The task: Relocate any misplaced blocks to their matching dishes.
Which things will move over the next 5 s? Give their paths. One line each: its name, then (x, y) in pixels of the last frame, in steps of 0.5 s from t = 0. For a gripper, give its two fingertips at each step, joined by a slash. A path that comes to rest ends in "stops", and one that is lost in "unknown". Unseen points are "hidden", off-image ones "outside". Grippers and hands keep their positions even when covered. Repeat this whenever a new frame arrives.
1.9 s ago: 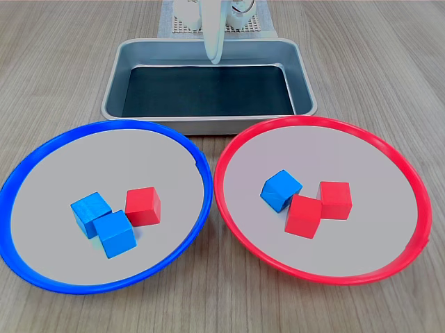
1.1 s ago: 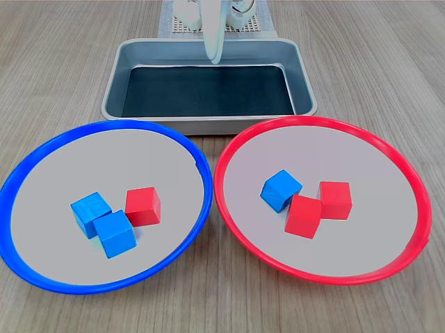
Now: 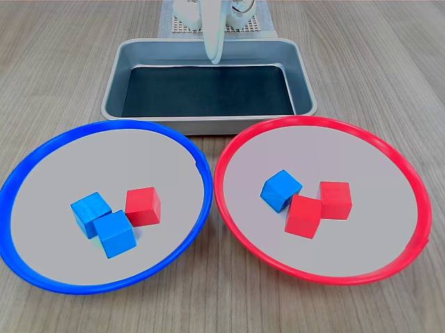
white robot gripper: (216, 62)/(211, 58) (216, 62)/(211, 58) (216, 53)/(212, 48) (216, 30)/(212, 24) (196, 38)/(192, 35) (163, 68)/(158, 71) (131, 133)/(124, 152) (139, 166)/(136, 202) (143, 179)/(144, 222) (140, 186)/(139, 230) (135, 188)/(136, 232)

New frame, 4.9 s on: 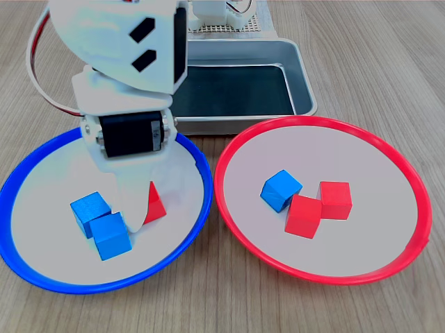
red block: (146, 203) (149, 206) (149, 205) (152, 195) (253, 151) (314, 144) (317, 157) (311, 173) (304, 188) stops
blue block: (281, 191) (281, 191) (281, 191) (281, 191) (281, 191) (281, 191) (278, 193) (275, 196) (271, 198) stops
white robot gripper: (134, 188)/(133, 231) (140, 190)/(145, 236) (142, 192)/(148, 231) (148, 185)/(155, 218) (242, 146)/(269, 174) (296, 147)/(331, 164) (292, 151)/(330, 168) (277, 154)/(318, 173) (262, 157)/(307, 178) (256, 169)/(287, 195) (243, 181)/(263, 207)

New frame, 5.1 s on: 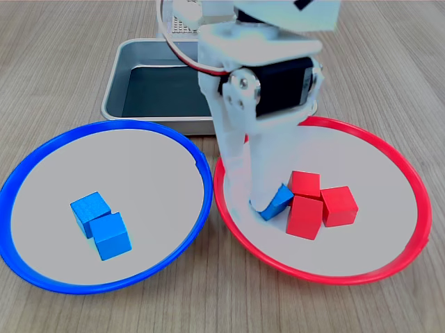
red block: (304, 188) (304, 188) (305, 187) (306, 186) (306, 187) (309, 181) (308, 180) (308, 181) (309, 181) (313, 181) (315, 180)
blue block: (271, 198) (271, 198) (272, 199) (274, 199) (275, 199) (277, 200) (277, 200) (276, 198) (264, 187) (238, 162) (142, 153)
red block: (305, 218) (305, 218) (305, 218) (305, 218) (311, 214) (327, 212) (327, 212) (325, 212) (324, 213) stops
red block: (339, 207) (339, 207) (339, 207) (339, 207) (339, 206) (353, 199) (354, 198) (352, 200) stops
white robot gripper: (241, 183)/(259, 210) (243, 187)/(263, 221) (248, 188)/(270, 223) (252, 192)/(276, 230) (260, 190)/(289, 230) (271, 184)/(301, 221) (268, 185)/(299, 222) (265, 185)/(290, 220) (252, 178)/(276, 210) (223, 157)/(254, 186) (131, 148)/(157, 176)

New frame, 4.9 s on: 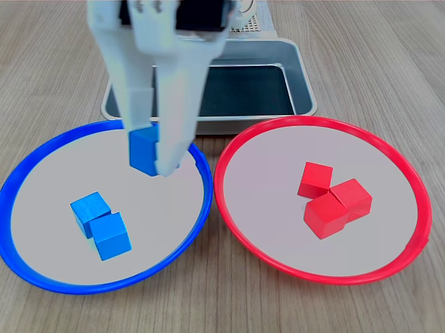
blue block: (149, 151) (117, 162) (125, 184) (127, 192) (128, 200) (130, 207) stops
white robot gripper: (136, 146)/(164, 174) (109, 155)/(129, 183) (117, 173)/(140, 210) outside outside outside (217, 21)/(214, 13) (218, 43)/(215, 37) (218, 63)/(215, 58) stops

